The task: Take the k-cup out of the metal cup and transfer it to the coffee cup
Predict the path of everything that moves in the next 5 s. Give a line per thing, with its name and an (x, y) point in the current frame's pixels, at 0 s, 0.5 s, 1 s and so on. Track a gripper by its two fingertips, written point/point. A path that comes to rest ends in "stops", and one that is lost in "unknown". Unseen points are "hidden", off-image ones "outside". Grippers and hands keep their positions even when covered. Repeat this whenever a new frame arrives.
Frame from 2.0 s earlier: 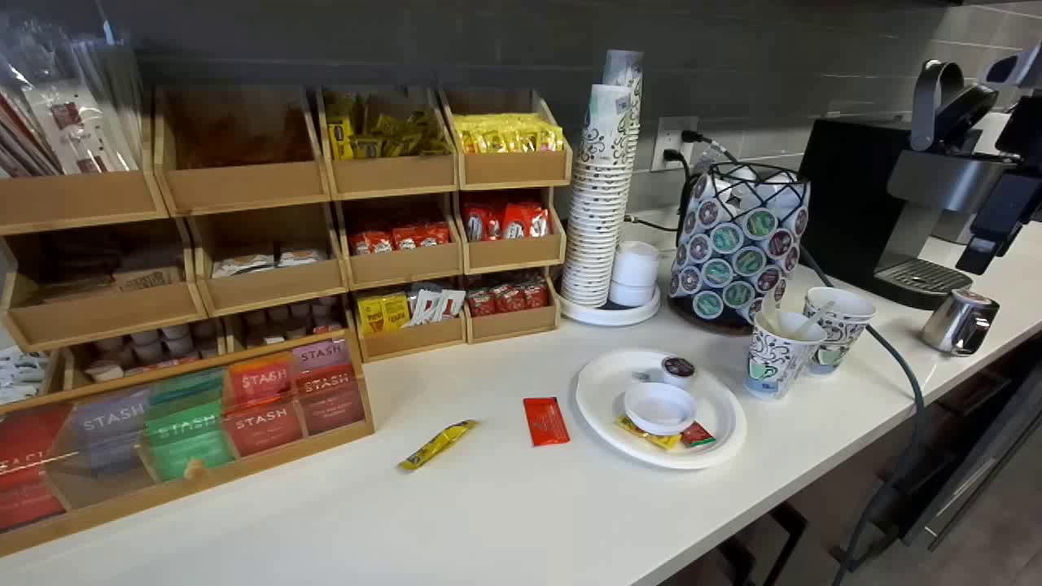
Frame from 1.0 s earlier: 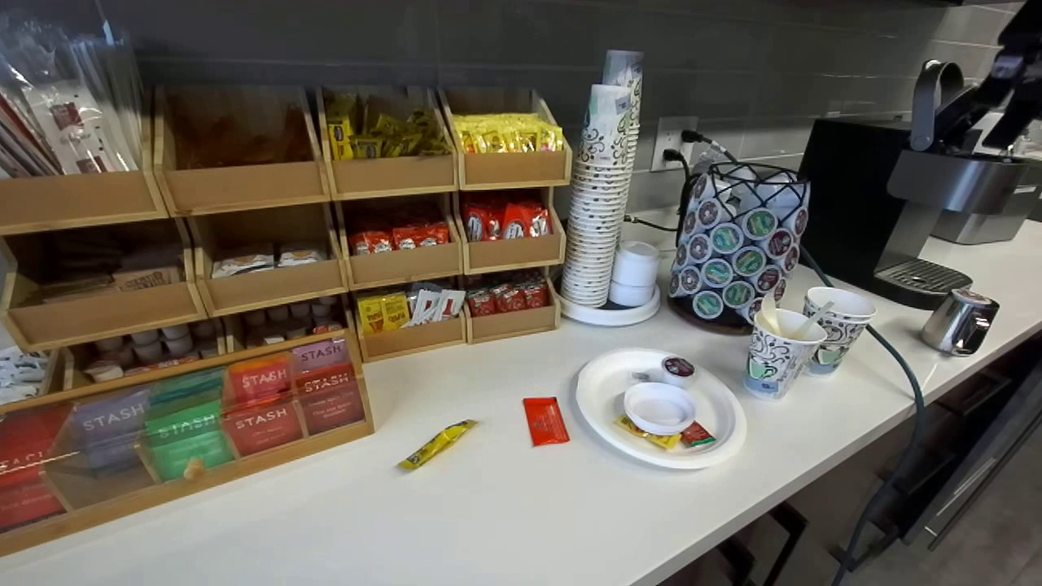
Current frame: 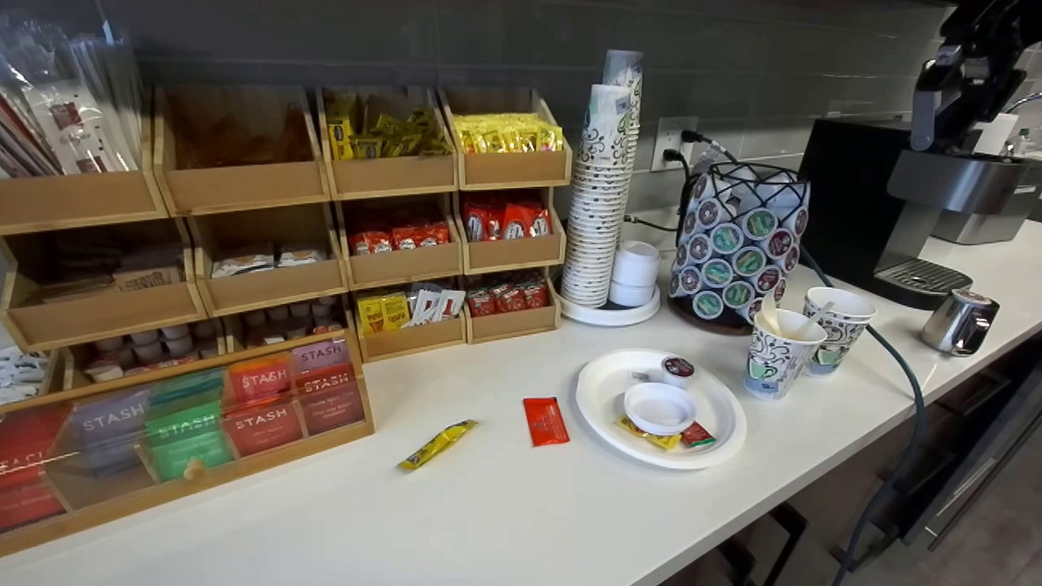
gripper: (945, 143)/(930, 96) (937, 149)/(907, 120) (1009, 198)/(959, 194) outside/(1011, 255) outside/(1019, 267) outside/(1030, 300) outside/(986, 300) outside/(968, 312) (1000, 336)/(928, 321) (1002, 328)/(934, 316) (996, 333)/(939, 322)

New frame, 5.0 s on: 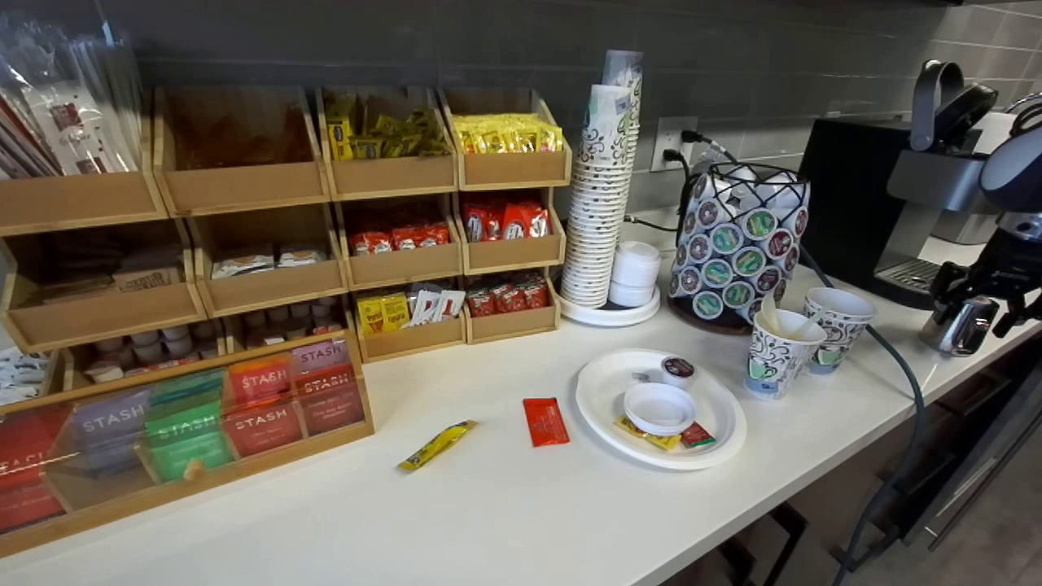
metal cup: (959, 322) (958, 320) (958, 317) (955, 302) (967, 286) (996, 278) (986, 280) (965, 283) (930, 255) (904, 242) (886, 238)
k-cup coffee pod: (967, 306) hidden hidden hidden hidden (1001, 254) (982, 257) (959, 259) (924, 233) (897, 230) (878, 236)
gripper: (996, 333)/(939, 322) (991, 330)/(958, 324) (984, 323)/(972, 321) (971, 310)/(960, 310) (1026, 283)/(1016, 286) outside (1038, 271)/(1034, 277) (1012, 270)/(1013, 279) (987, 237)/(989, 246) (937, 211)/(941, 222) (919, 216)/(924, 226)

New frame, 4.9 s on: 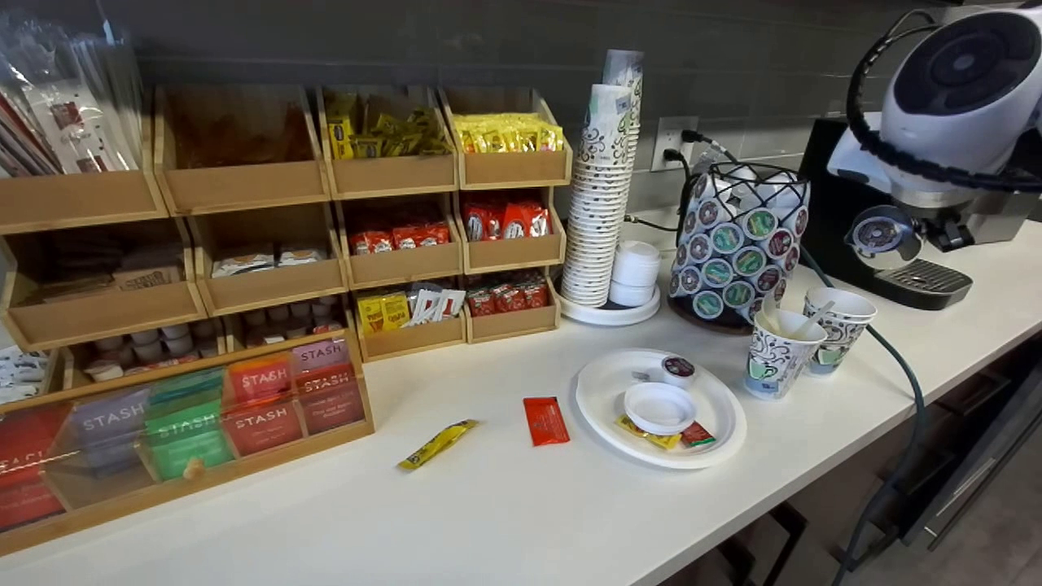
gripper: (919, 214)/(924, 224) (914, 216)/(921, 225) (899, 209)/(908, 217) (898, 209)/(907, 217) (898, 209)/(907, 217) (926, 206)/(936, 215) (918, 216)/(928, 225) (899, 215)/(909, 224) (885, 214)/(895, 222) (885, 217)/(894, 225) (893, 205)/(903, 213)

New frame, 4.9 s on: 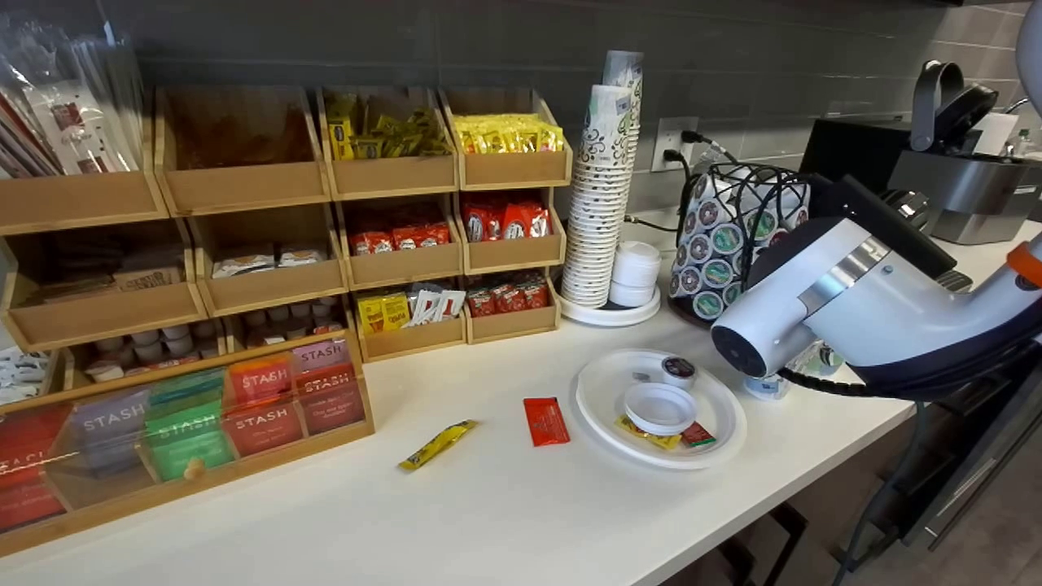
metal cup: hidden hidden hidden hidden hidden (944, 191) (990, 228) (1026, 252) (1026, 254) (1022, 257) (990, 259)
gripper: (891, 207)/(901, 215) (908, 196)/(919, 203) (925, 193)/(937, 200) (920, 200)/(933, 207) (901, 170)/(912, 176) (963, 155)/(974, 160) (1026, 196)/(1040, 200) outside outside outside outside

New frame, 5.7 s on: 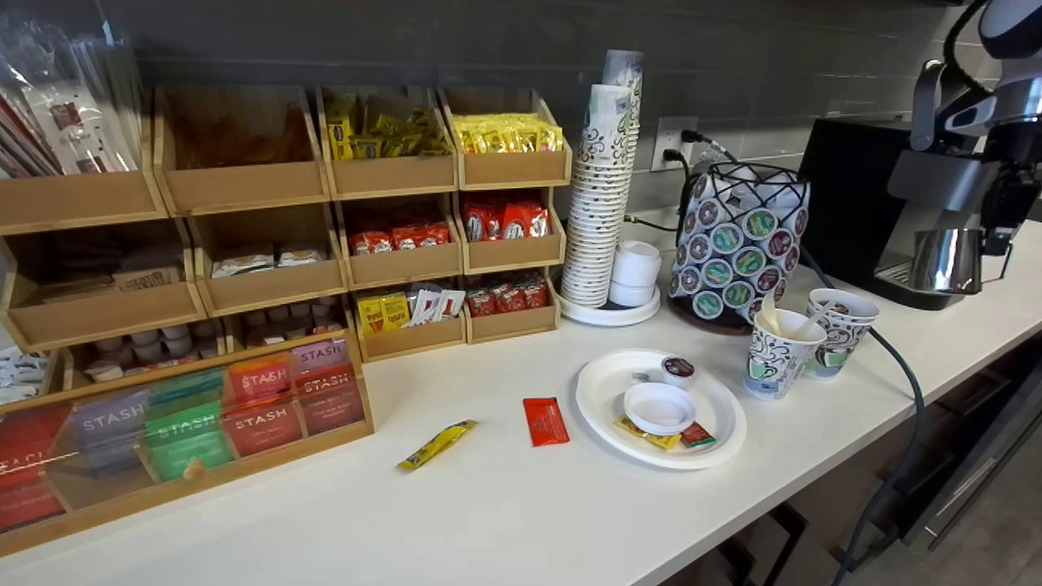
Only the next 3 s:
metal cup: (948, 262) (899, 275) (888, 281) (901, 301) (903, 299) (901, 307) (902, 313)
gripper: (992, 256)/(995, 256) (938, 278)/(936, 280) (919, 290)/(915, 293) (932, 305)/(928, 308) (936, 305)/(931, 308) (931, 313)/(927, 316) (932, 319)/(926, 323)

